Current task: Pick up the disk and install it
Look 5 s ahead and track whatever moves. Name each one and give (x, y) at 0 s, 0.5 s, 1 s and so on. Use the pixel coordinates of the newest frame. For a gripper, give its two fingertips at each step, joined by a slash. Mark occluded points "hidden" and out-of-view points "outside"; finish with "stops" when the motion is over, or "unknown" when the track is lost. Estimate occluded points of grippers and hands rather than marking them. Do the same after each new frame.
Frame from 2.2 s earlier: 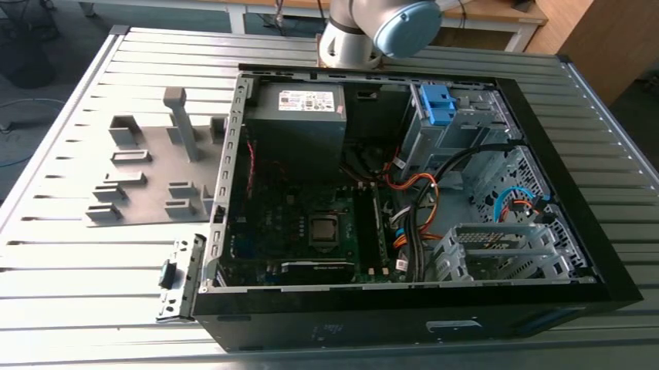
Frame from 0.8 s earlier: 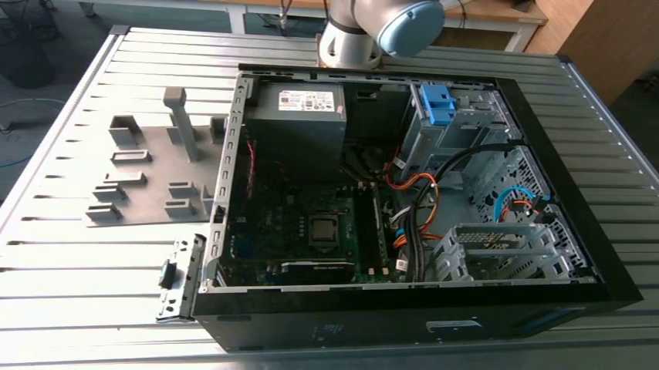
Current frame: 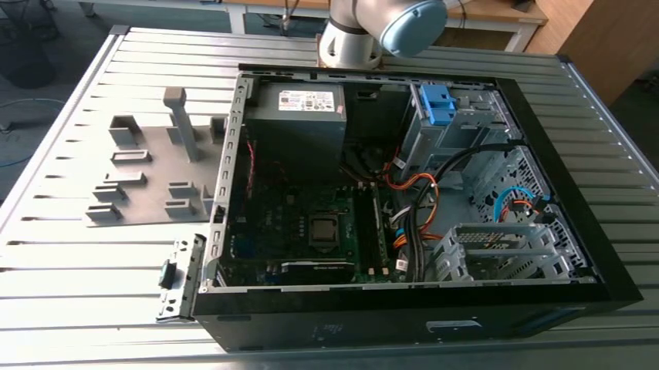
hard disk in blue caddy: hidden hidden hidden hidden (218, 1) (228, 2) (237, 2) (247, 3) (256, 4) (266, 5) (276, 5)

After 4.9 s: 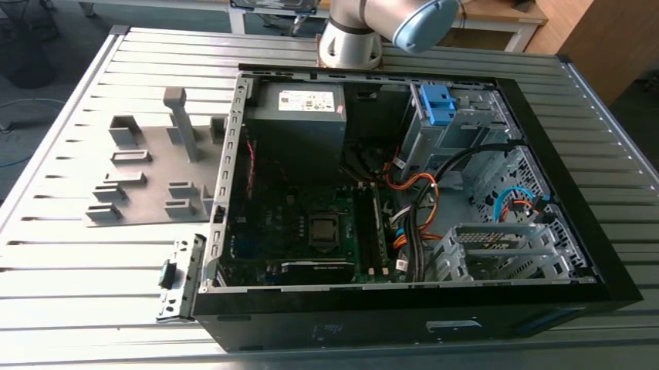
hard disk in blue caddy: (274, 5) (283, 5) (292, 5) (303, 6) (313, 7) (322, 8) (331, 8) (336, 10) (338, 11) (341, 13) (344, 15)

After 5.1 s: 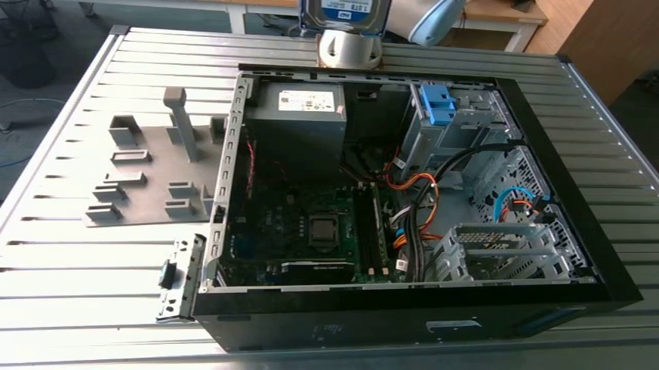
hard disk in blue caddy: (345, 15) (348, 17) (351, 19) (352, 21) (354, 23) (355, 25) (356, 27) (357, 28) stops

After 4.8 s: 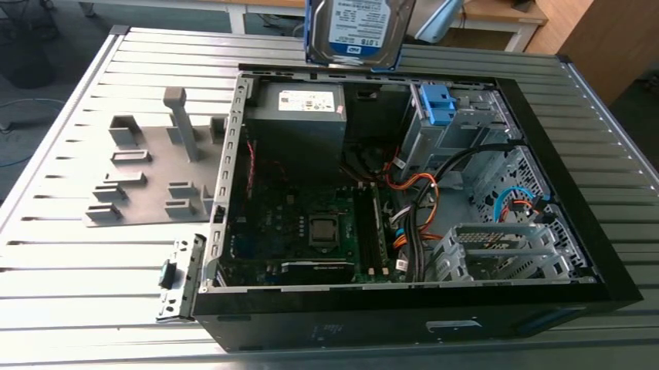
hard disk in blue caddy: (359, 32) (360, 33) (362, 34) (363, 35) (364, 36) (365, 37) (366, 38) (367, 40) (369, 41) stops

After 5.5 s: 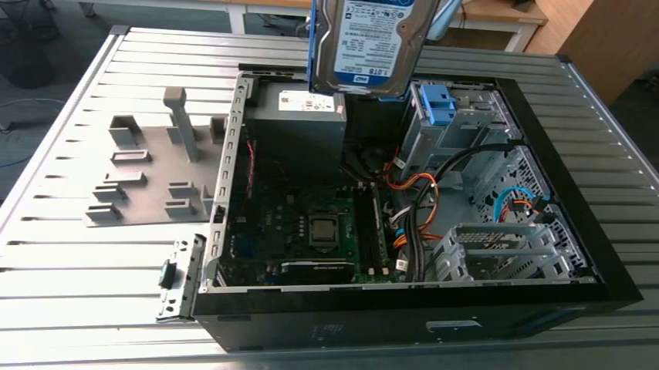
hard disk in blue caddy: (372, 44) (373, 45) (374, 47) (375, 48) (376, 49) (378, 50) (378, 52) (379, 53) (381, 53) stops
gripper: outside outside outside/(356, 1) outside/(356, 4) outside/(357, 7) outside/(357, 10) outside/(358, 13) outside/(359, 17) (358, 2)/(359, 20) (359, 4)/(360, 23) (360, 7)/(361, 26)

